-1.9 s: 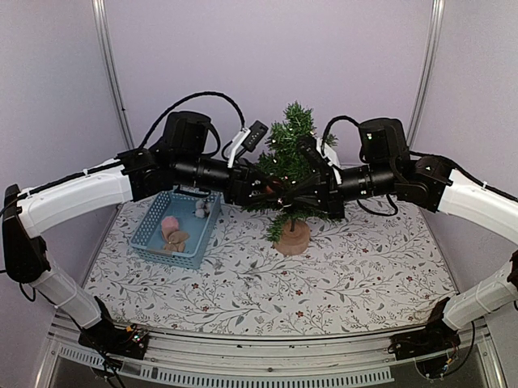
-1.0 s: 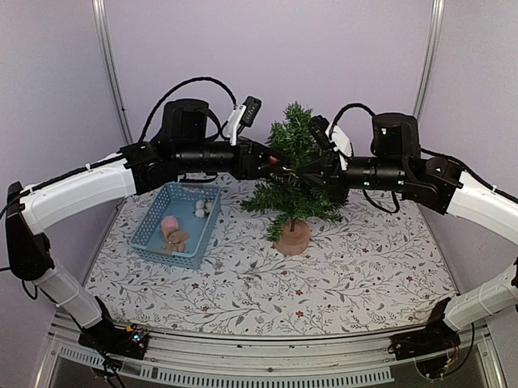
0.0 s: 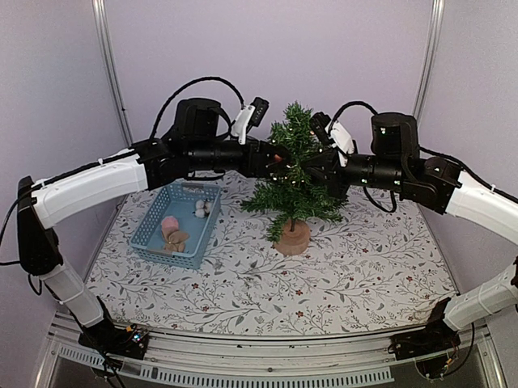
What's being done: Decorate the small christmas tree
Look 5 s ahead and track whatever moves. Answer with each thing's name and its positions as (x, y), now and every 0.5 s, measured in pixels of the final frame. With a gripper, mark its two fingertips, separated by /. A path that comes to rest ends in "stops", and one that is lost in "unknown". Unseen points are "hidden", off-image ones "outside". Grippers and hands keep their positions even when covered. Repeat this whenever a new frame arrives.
shiny red ball ornament: (278, 157) (279, 160) (279, 160) (279, 158) (280, 157) (281, 158) (281, 161) (282, 163) (280, 163) (269, 158) (254, 161)
robot's left gripper: (277, 154)/(288, 158) (277, 156)/(289, 161) (278, 156)/(289, 161) (278, 154)/(290, 159) (279, 154)/(291, 159) (280, 155)/(291, 160) (281, 157)/(292, 162) (281, 161)/(293, 166) (279, 162)/(292, 167) (268, 155)/(281, 159) (251, 157)/(264, 162)
robot's right gripper: (302, 165)/(302, 165) (298, 170)/(302, 165) (301, 165)/(307, 157) (297, 166)/(301, 161) (296, 174)/(300, 167) (300, 172)/(303, 167) (301, 172)/(305, 166) (302, 171)/(305, 166) (302, 171)/(306, 164) (304, 173)/(311, 162) (303, 175)/(315, 159)

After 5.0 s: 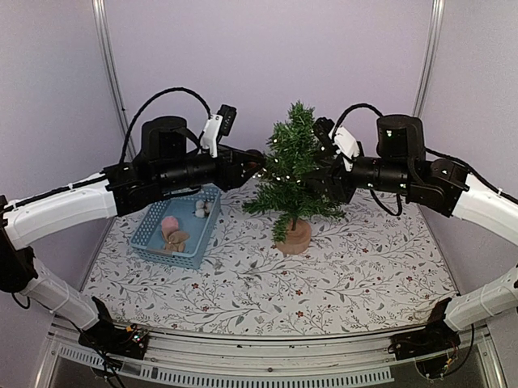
shiny red ball ornament: (253, 161) (260, 187) (265, 203) (269, 181) (268, 130) (255, 126) (265, 131) (275, 136) (282, 139) stops
robot's left gripper: (251, 157)/(264, 162) (249, 185)/(261, 190) (265, 203)/(277, 210) (265, 175)/(279, 181) (263, 123)/(278, 127) (250, 123)/(265, 124) (254, 127)/(269, 129) (272, 130)/(285, 133) (285, 136)/(295, 143) (289, 138)/(298, 145) (281, 139)/(293, 144)
robot's right gripper: (303, 175)/(315, 159) (312, 182)/(322, 171) (321, 213)/(328, 207) (321, 200)/(327, 193) (333, 153)/(341, 148) (324, 160)/(331, 155) (318, 162)/(322, 156) (301, 159)/(305, 150) (303, 160)/(306, 152) (303, 166)/(304, 163) (305, 162)/(305, 162)

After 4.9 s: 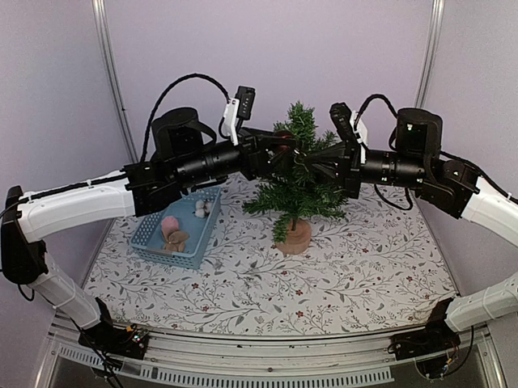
shiny red ball ornament: (283, 142) (282, 152) (283, 158) (285, 161) (284, 162) (283, 161) (281, 160) (281, 162) (282, 163) (281, 160) (280, 165)
robot's left gripper: (282, 138)/(294, 143) (277, 147)/(290, 152) (281, 156)/(294, 161) (282, 155)/(295, 159) (279, 156)/(293, 161) (278, 156)/(292, 160) (277, 153)/(291, 157) (276, 152)/(290, 156) (277, 159)/(291, 162) (275, 152)/(290, 156) (275, 162)/(289, 166)
robot's right gripper: (305, 161)/(305, 161) (302, 172)/(302, 172) (307, 174)/(307, 174) (312, 171)/(312, 171) (309, 169)/(309, 169) (307, 167)/(307, 167) stops

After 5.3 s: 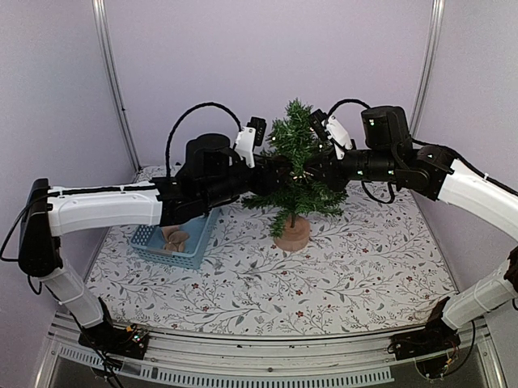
shiny red ball ornament: (280, 167) (277, 167) (287, 180) (301, 192) (299, 191) (297, 192) (297, 191) (313, 190) (335, 189) stops
robot's left gripper: (275, 161)/(290, 165) (269, 161)/(284, 164) (264, 166)/(282, 171) (261, 173)/(282, 178) (225, 170)/(243, 171) (233, 188)/(246, 188) (247, 207)/(251, 208) (263, 225)/(264, 225) (283, 234)/(283, 234) (277, 229)/(285, 235) (221, 210)/(232, 212)
robot's right gripper: (305, 166)/(308, 163) (304, 166)/(308, 163) (305, 165)/(309, 162) (307, 162)/(311, 158) (322, 162)/(330, 158) (339, 200)/(348, 201) (332, 210)/(340, 214) (337, 205)/(346, 210) (340, 200)/(349, 205) (341, 196)/(349, 201) (348, 192)/(356, 197)

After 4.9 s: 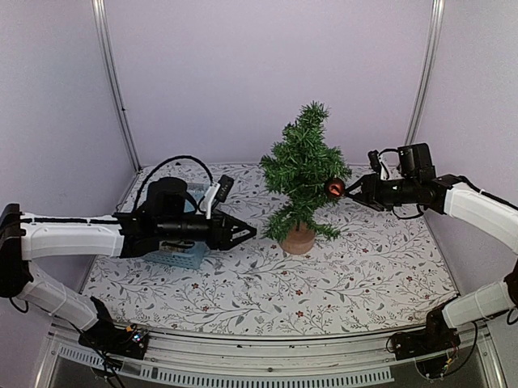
beige fabric bow: (175, 241) (175, 241) (175, 241) (175, 241) (175, 240) (184, 203) (218, 187) (265, 184) (283, 195) (288, 193) (291, 159)
robot's left gripper: (246, 225)/(255, 231) (171, 207)/(185, 204) (159, 221)/(173, 220) (158, 225)/(174, 223) (164, 247)/(173, 246) (176, 218)/(177, 218) (196, 173)/(196, 173) (257, 185)/(257, 185) (278, 196)/(278, 196) (277, 195)/(277, 198) (236, 164)/(244, 176)
robot's right gripper: (346, 193)/(354, 198) (350, 189)/(359, 193) (351, 186)/(359, 190) (349, 184)/(358, 189) (348, 183)/(356, 188) (350, 169)/(358, 172) (359, 139)/(365, 139) (314, 174)/(313, 162) (288, 206)/(287, 189) (280, 193)/(280, 192) (290, 155)/(290, 155)

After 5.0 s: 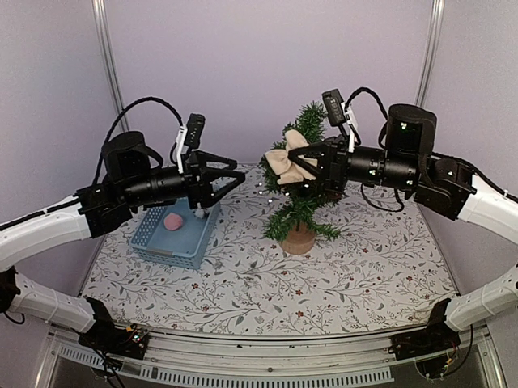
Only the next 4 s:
beige fabric bow: (291, 158) (287, 138) (285, 141) (256, 155) (272, 162) (273, 169) (273, 170) (274, 171) (277, 173)
robot's left gripper: (236, 164)/(244, 176) (264, 146)/(271, 148) (270, 140)/(270, 140) (245, 147)/(245, 148) (269, 154)/(269, 154) (271, 164)/(271, 164) stops
robot's right gripper: (290, 155)/(290, 155) (287, 132)/(288, 132) (284, 136)/(285, 135) (299, 133)/(316, 127) (319, 136)/(336, 133) (308, 138)/(316, 135) (276, 141)/(284, 137) (264, 155)/(272, 150) (279, 170)/(288, 167)

